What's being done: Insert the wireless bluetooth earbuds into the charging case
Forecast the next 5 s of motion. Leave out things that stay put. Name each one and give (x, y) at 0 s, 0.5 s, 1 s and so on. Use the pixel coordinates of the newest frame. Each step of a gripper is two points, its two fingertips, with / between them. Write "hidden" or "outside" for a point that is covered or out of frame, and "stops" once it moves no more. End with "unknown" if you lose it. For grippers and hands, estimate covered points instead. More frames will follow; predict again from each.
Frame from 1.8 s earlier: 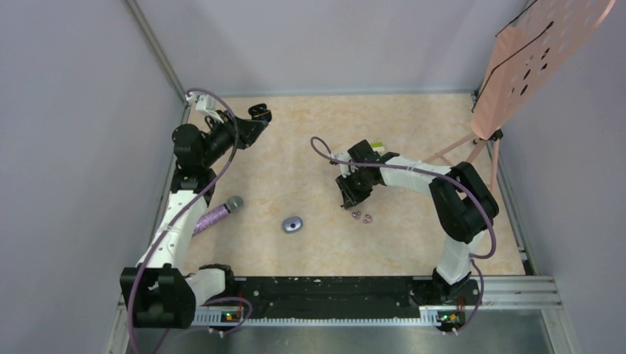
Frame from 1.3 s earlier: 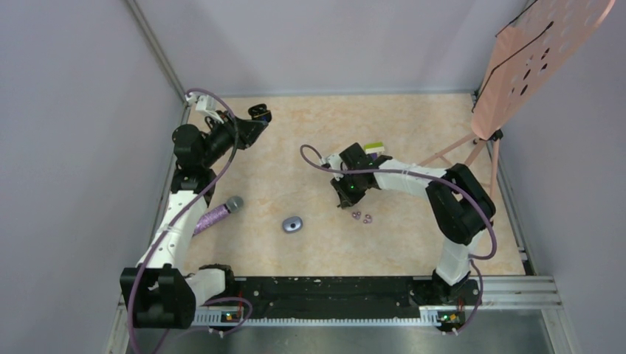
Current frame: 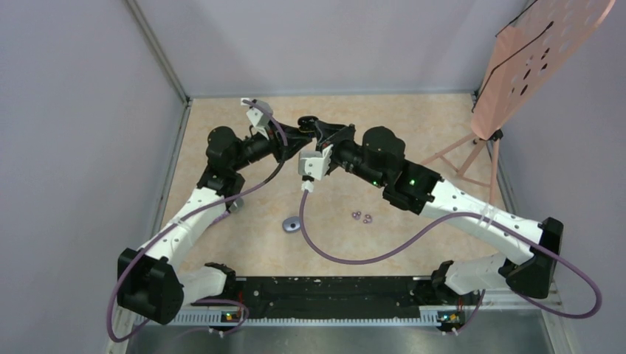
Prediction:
black charging case: (308, 125) (310, 131) (311, 136) (311, 137) (311, 138) (312, 140) (312, 142) (313, 144) (314, 148) (309, 148) (291, 170)
robot's left gripper: (307, 132)/(311, 137) (309, 139)/(312, 145) (311, 144)/(313, 150) (311, 145)/(314, 151) (311, 145)/(314, 151) (311, 146)/(314, 152) (312, 149)/(314, 155) (311, 149)/(314, 156) (311, 151)/(313, 158) (307, 144)/(310, 148) (289, 177)/(293, 176)
robot's right gripper: (315, 126)/(316, 123) (314, 131)/(314, 128) (314, 133)/(314, 130) (312, 135)/(312, 132) (311, 137)/(311, 134) (311, 140)/(310, 135) (310, 151)/(308, 132) (324, 147)/(325, 116) (320, 170)/(319, 141) (327, 170)/(328, 141) (351, 192)/(358, 168)

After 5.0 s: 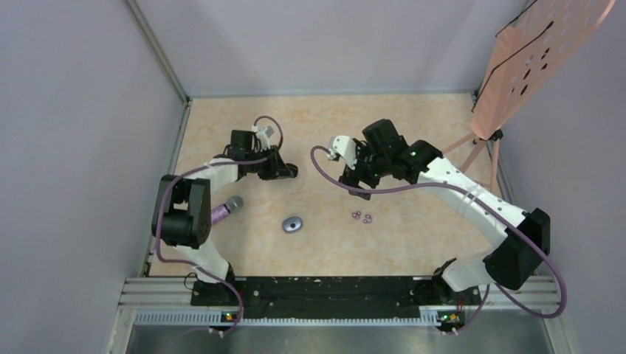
lavender charging case: (292, 225) (292, 225) (292, 225) (292, 225) (293, 220) (303, 180) (314, 142) (316, 138) (315, 137) (316, 141) (317, 150)
robot's left gripper: (289, 176)/(293, 175) (275, 184)/(286, 179) (223, 155)/(239, 142) (222, 173)/(239, 155) (225, 173)/(240, 156) (257, 155)/(269, 145) (299, 142)/(304, 147) (312, 141)/(315, 146) (316, 141)/(317, 143) (317, 141)/(317, 144) (318, 151)/(318, 157)
robot's right gripper: (350, 191)/(358, 167) (332, 196)/(335, 174) (307, 220)/(301, 197) (302, 233)/(294, 212) (298, 230)/(294, 220) (309, 180)/(308, 167) (323, 148)/(326, 134) (321, 148)/(324, 134) (320, 147)/(323, 132) (324, 153)/(330, 126) (319, 156)/(325, 134)

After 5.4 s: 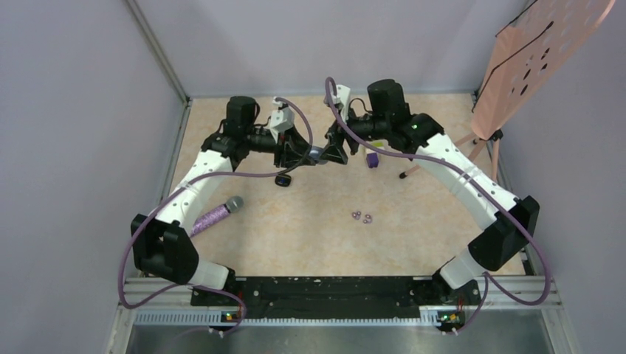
lavender charging case: (317, 155) (319, 158) (319, 156) (318, 151) (318, 149) (319, 147) (322, 145) (322, 143) (318, 142) (308, 139) (299, 136)
robot's left gripper: (317, 155)/(316, 162) (316, 159)/(316, 166) (318, 155)/(318, 162) (320, 151)/(320, 157) (320, 149)/(320, 158) (322, 150)/(322, 155) (322, 148)/(322, 154) (323, 150)/(323, 156) (321, 151)/(322, 155) (305, 146)/(308, 149) (298, 143)/(301, 146)
robot's right gripper: (319, 155)/(325, 137) (325, 141)/(334, 125) (325, 154)/(330, 135) (323, 157)/(324, 148) (323, 155)/(324, 149) (324, 153)/(325, 147) (326, 149)/(330, 139) (330, 139)/(335, 130) (333, 141)/(338, 130) (368, 198)/(372, 193) (372, 214)/(376, 211)

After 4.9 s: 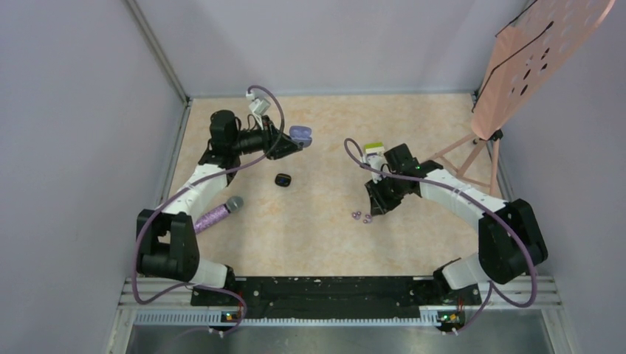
robot's right gripper: (372, 213)/(377, 210) (370, 218)/(374, 217) (371, 218)/(374, 217) (369, 214)/(371, 213) (374, 207)/(374, 207) (369, 201)/(371, 199) (364, 208)/(367, 207) (366, 211)/(369, 209) (365, 215)/(368, 213) (364, 213)/(365, 213) (364, 182)/(364, 182)

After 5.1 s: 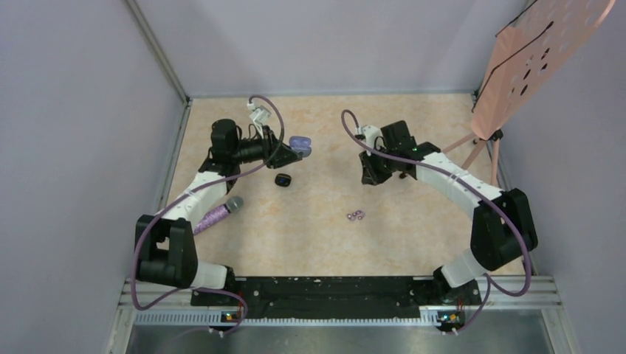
purple earbud: (359, 214) (359, 214) (357, 215) (354, 216) (348, 217) (345, 215) (345, 213) (345, 207) (349, 198) stops
purple earbud: (351, 216) (351, 216) (349, 217) (346, 217) (342, 217) (338, 216) (337, 217) (340, 212) (345, 203) stops
robot's right gripper: (363, 182)/(366, 180) (366, 209)/(369, 208) (362, 213)/(364, 212) (359, 214)/(361, 212) (354, 217)/(355, 216) (349, 214)/(352, 212) (344, 209)/(345, 208) (344, 207)/(344, 206) (346, 156)/(347, 155) (348, 183)/(351, 179) (351, 196)/(353, 193)

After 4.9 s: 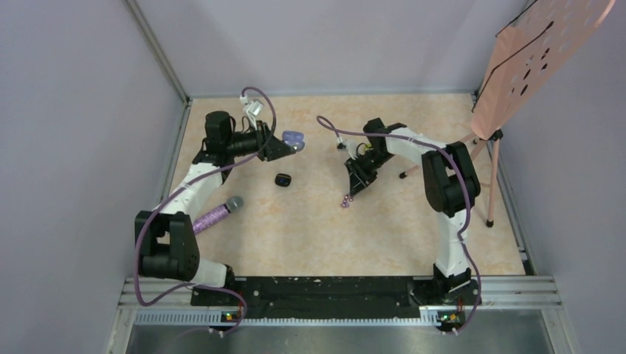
lavender charging case: (292, 141) (291, 141) (291, 141) (291, 142) (306, 148) (311, 151) stops
purple earbud: (348, 198) (348, 198) (348, 199) (348, 177) (329, 156) (314, 149) (310, 148) (309, 148) (308, 149) stops
robot's left gripper: (292, 148)/(294, 150) (291, 149)/(294, 150) (291, 149)/(294, 150) (291, 149)/(294, 151) (307, 157)/(308, 159) stops
robot's right gripper: (351, 196)/(353, 193) (350, 197)/(352, 194) (350, 196)/(351, 195) (350, 174)/(350, 173) (330, 150)/(330, 150) (315, 144)/(315, 144) (312, 143)/(312, 142) (310, 144)/(310, 143) stops

